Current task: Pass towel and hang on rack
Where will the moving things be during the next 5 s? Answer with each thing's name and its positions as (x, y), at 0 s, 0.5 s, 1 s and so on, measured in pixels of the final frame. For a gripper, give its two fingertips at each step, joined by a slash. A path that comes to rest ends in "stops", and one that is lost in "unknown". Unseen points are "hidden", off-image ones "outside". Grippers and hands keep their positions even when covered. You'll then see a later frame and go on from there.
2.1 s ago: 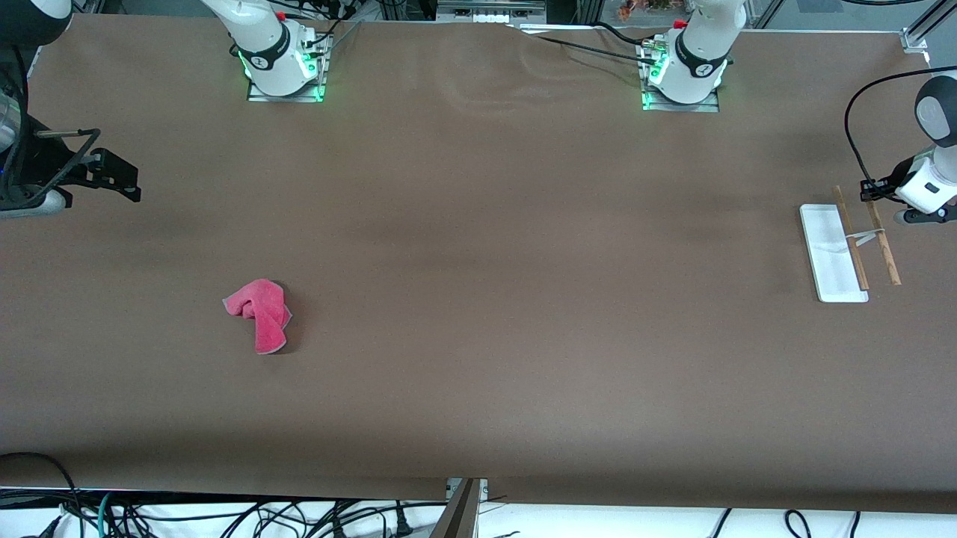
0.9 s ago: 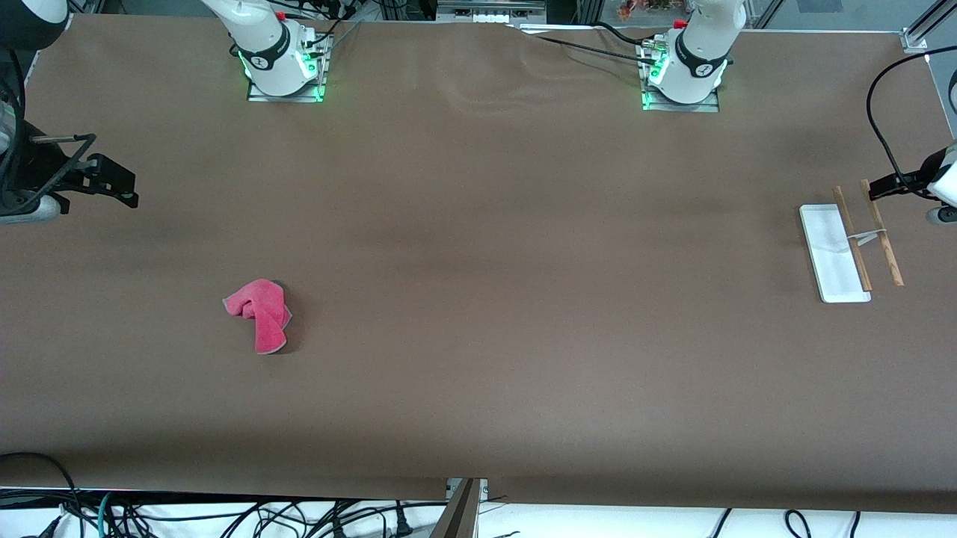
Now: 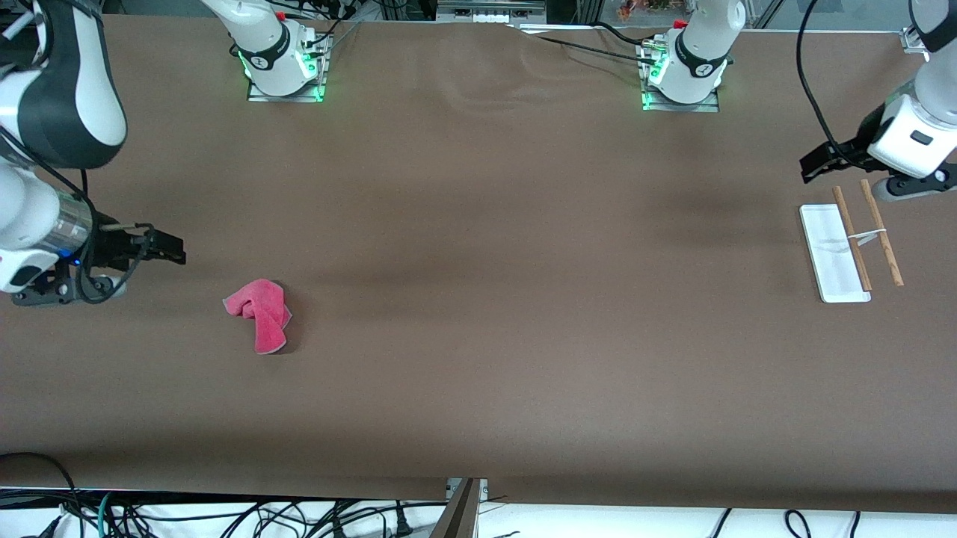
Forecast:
pink towel: (262, 312) (262, 312) (262, 312) (262, 312) (262, 312) (262, 312) (264, 315) (287, 314) (335, 302) (440, 272) (535, 231)
robot's left gripper: (807, 177)/(863, 167) (785, 170)/(837, 160) (782, 170)/(834, 161) (783, 169)/(835, 160) (783, 167)/(836, 161) (783, 168)/(836, 162) (783, 169)/(835, 163) (782, 169)/(835, 164) (779, 171)/(832, 169) (758, 187)/(806, 193) (717, 201)/(751, 220)
robot's right gripper: (130, 265)/(181, 259) (171, 298)/(219, 291) (166, 301)/(215, 294) (198, 323)/(242, 317) (237, 345)/(277, 338) (252, 343)/(286, 337) (272, 339)/(276, 339) (253, 331)/(254, 330) (313, 314)/(314, 314) (454, 272)/(455, 272) (543, 225)/(544, 225)

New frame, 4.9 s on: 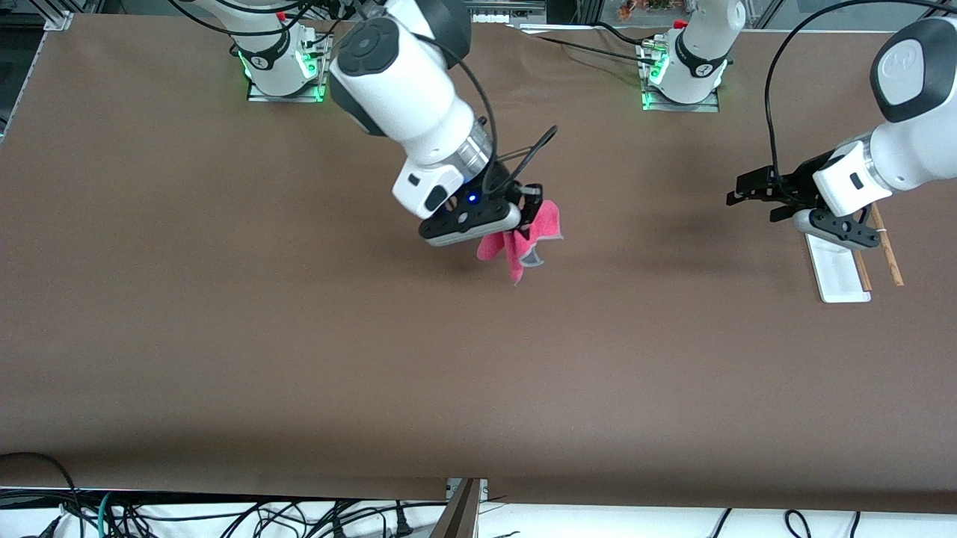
pink towel: (522, 239) (570, 211) (571, 213) (571, 215) (571, 216) (570, 217) (567, 218) (566, 218) (565, 218) (580, 217) (648, 215)
robot's left gripper: (728, 200)/(767, 215) (699, 206)/(723, 230) (690, 209)/(705, 239) (678, 218)/(681, 246) (656, 229)/(650, 255) (627, 226)/(618, 246) (614, 206)/(603, 222) (604, 202)/(596, 213) (595, 201)/(594, 204) (605, 204)/(605, 204) (635, 201)/(635, 202)
robot's right gripper: (526, 236)/(527, 236) (579, 209)/(581, 208) (588, 210)/(589, 210) (588, 210)/(589, 210) (588, 210)/(589, 210) (587, 211)/(588, 211) (586, 213)/(587, 213) (586, 214)/(587, 213) (586, 214)/(587, 213) (584, 215)/(587, 214) (532, 250)/(573, 239)

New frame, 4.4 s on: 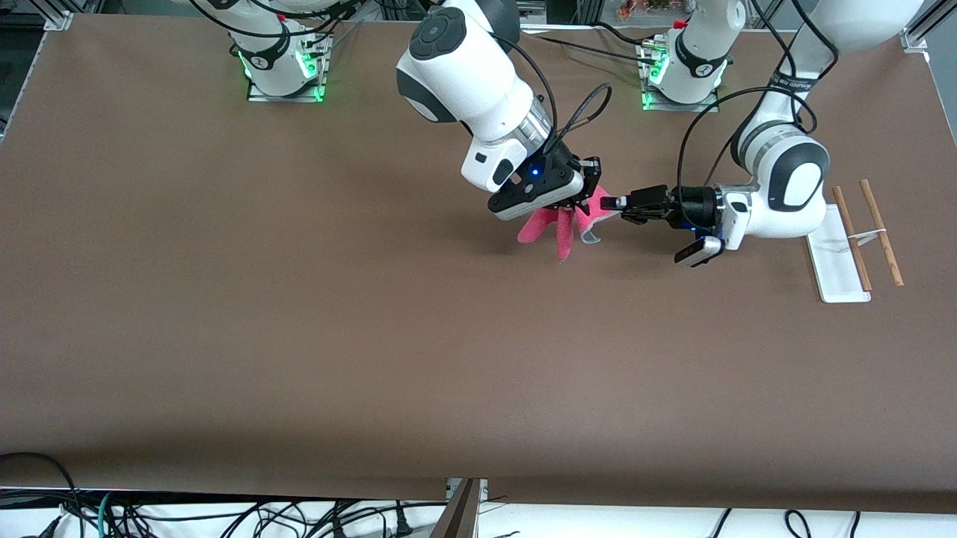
pink towel: (570, 217) (638, 216) (706, 214) (771, 212) (836, 224) (861, 228) (869, 229) (860, 232) stops
robot's left gripper: (601, 203)/(601, 203) (628, 202)/(628, 202) (714, 198)/(714, 199) (807, 183)/(808, 184) (893, 181)/(893, 181) (939, 191)/(940, 192) outside outside outside outside (889, 234)/(948, 249)
robot's right gripper: (585, 214)/(586, 214) (547, 240)/(583, 229) (398, 325)/(448, 315) (224, 363)/(275, 353) (142, 300)/(199, 292) (69, 235)/(127, 237) (68, 218)/(129, 215) (75, 226)/(135, 222) stops

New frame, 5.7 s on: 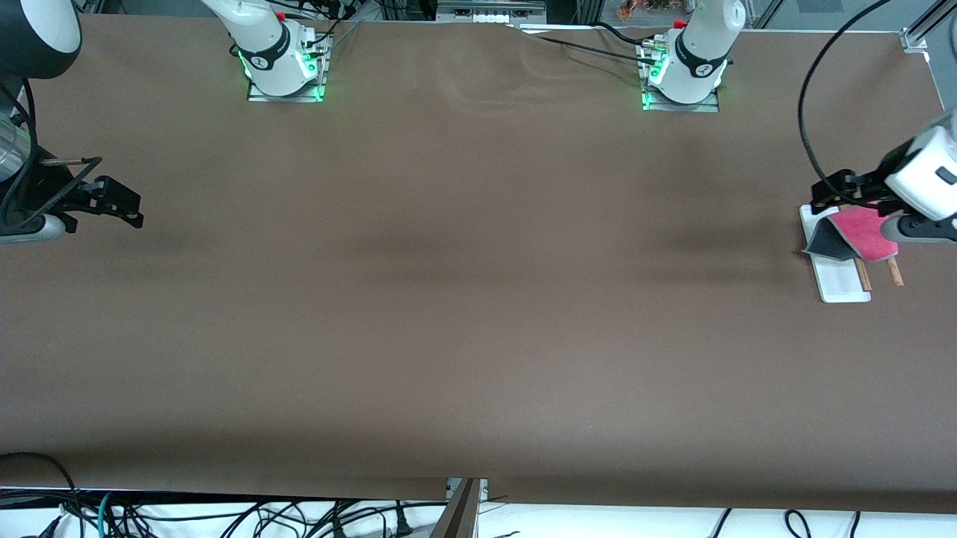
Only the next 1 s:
robot's left gripper: (817, 207)/(878, 209) (803, 203)/(860, 197) (800, 205)/(857, 199)

